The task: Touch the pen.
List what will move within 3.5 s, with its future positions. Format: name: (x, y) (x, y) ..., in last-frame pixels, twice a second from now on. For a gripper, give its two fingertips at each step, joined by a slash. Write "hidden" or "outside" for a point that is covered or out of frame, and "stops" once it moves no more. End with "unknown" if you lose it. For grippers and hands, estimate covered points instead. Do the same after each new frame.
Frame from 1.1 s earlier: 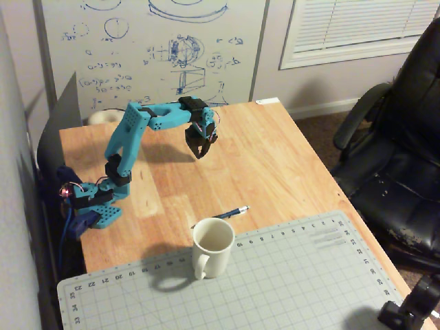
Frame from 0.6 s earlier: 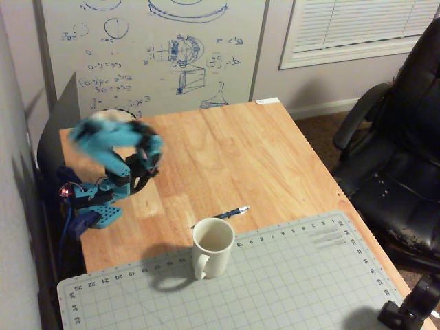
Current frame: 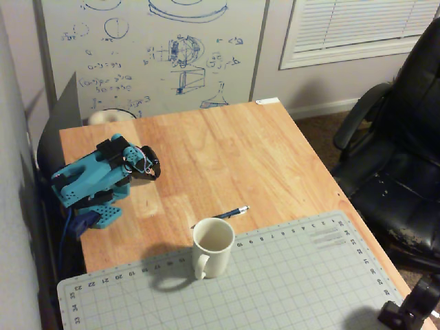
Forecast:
black robot gripper: (152, 179)/(155, 179) (152, 179)/(155, 179) (163, 167)/(166, 166) (206, 167)/(208, 166) (234, 190)/(237, 189) (241, 212)/(244, 211) stops

